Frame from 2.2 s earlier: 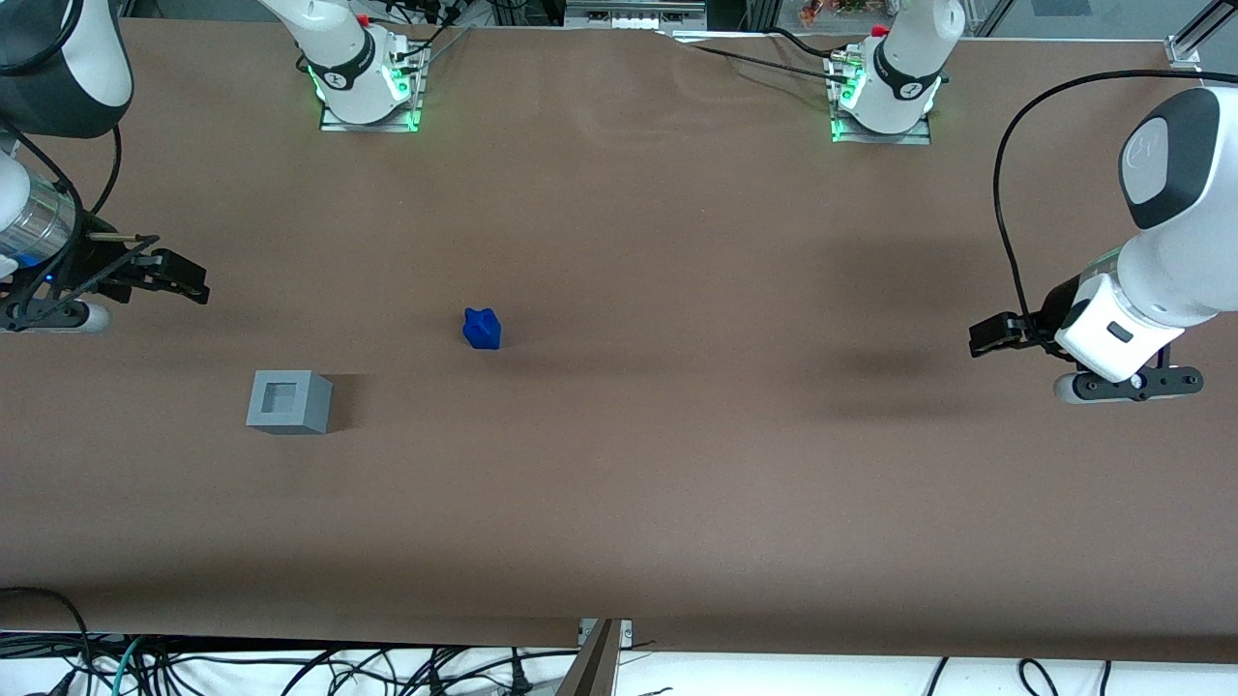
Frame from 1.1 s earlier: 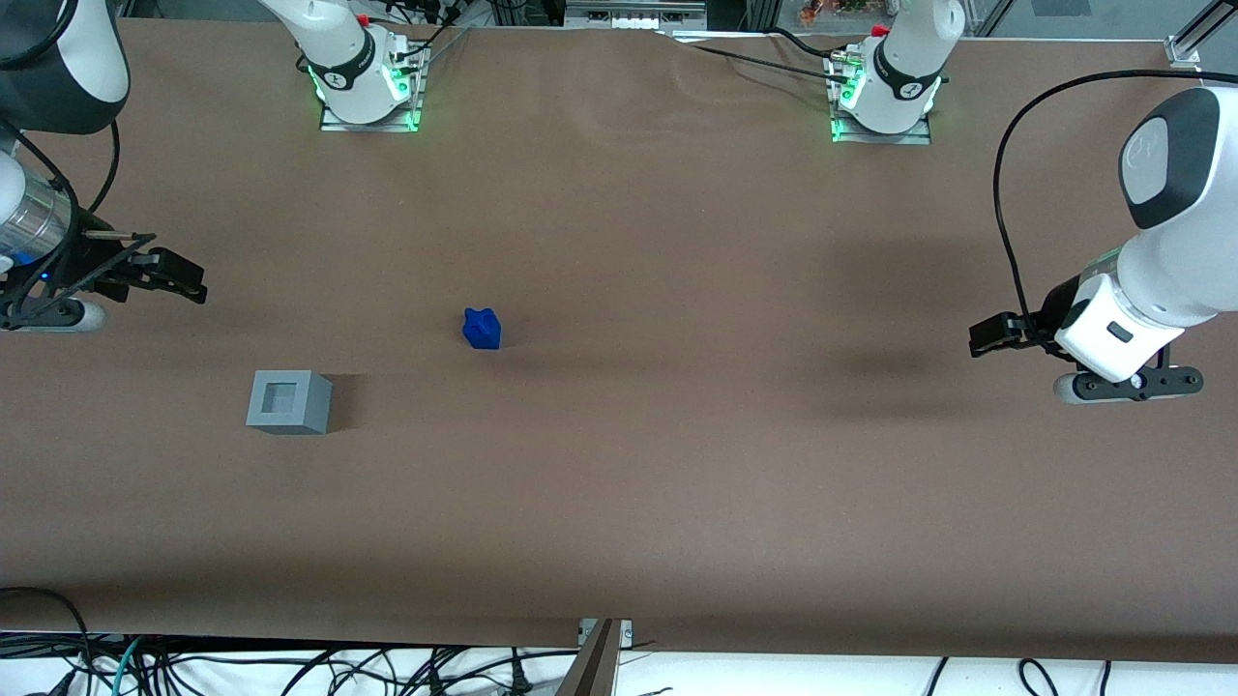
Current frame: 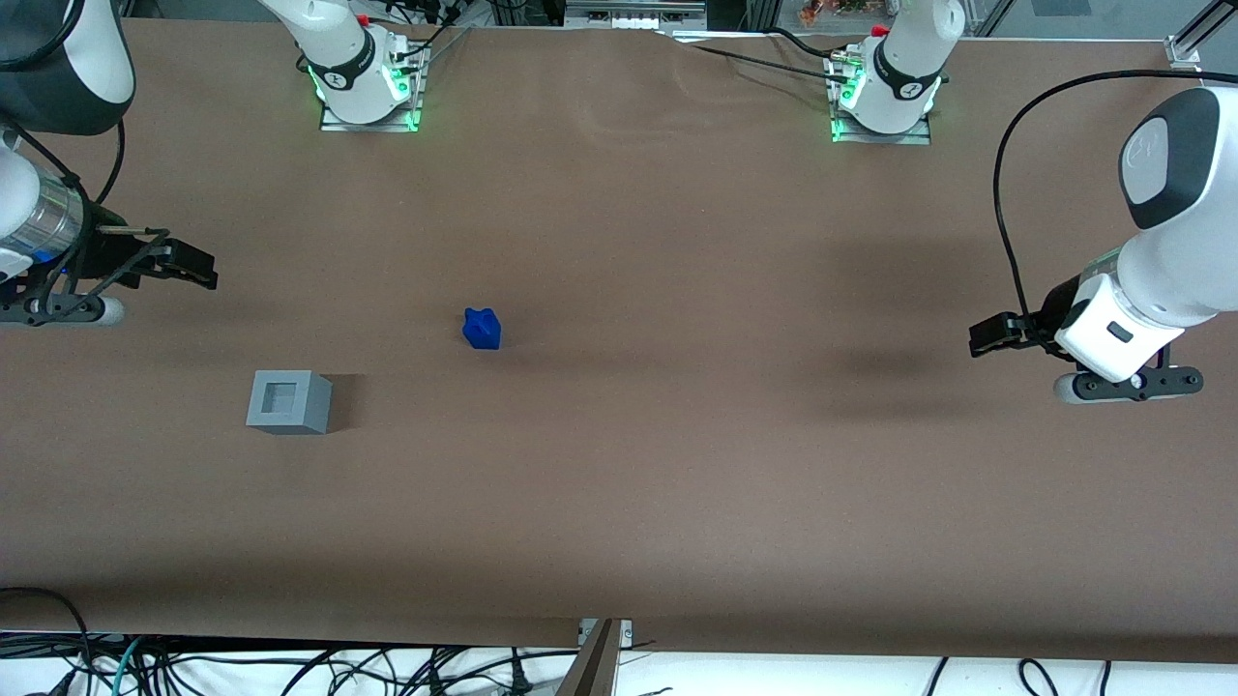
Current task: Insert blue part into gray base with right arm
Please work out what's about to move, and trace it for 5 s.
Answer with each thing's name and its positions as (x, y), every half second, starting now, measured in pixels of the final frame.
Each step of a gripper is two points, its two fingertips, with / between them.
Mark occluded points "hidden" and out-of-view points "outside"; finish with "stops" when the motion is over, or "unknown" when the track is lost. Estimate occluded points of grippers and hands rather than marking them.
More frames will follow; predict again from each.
blue part: (482, 329) (482, 329) (482, 329) (482, 329) (482, 329) (482, 329) (471, 331) (437, 338) (404, 345) (326, 368) (271, 386)
gripper: (141, 283)/(211, 283) (253, 292)/(321, 289) (409, 315)/(469, 314) (443, 315)/(496, 315) (447, 327)/(499, 325) (452, 329)/(503, 330) (457, 333)/(503, 335) (466, 336)/(497, 338) (434, 340)/(463, 341) (272, 383)/(303, 382) (241, 401)/(271, 399)

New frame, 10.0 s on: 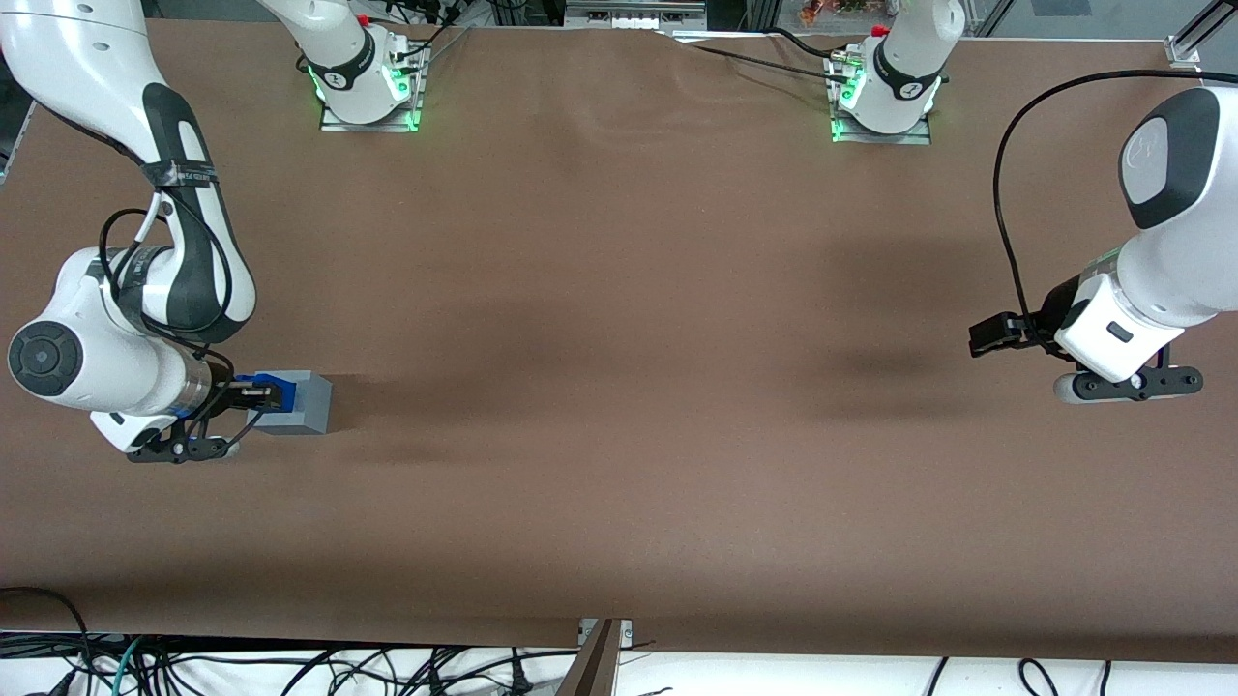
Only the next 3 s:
gripper: (248, 405)/(278, 403) (251, 406)/(281, 404) (252, 406)/(282, 405) (246, 407)/(285, 405) (232, 408)/(288, 406) (173, 372)/(237, 369) (71, 254)/(148, 251)

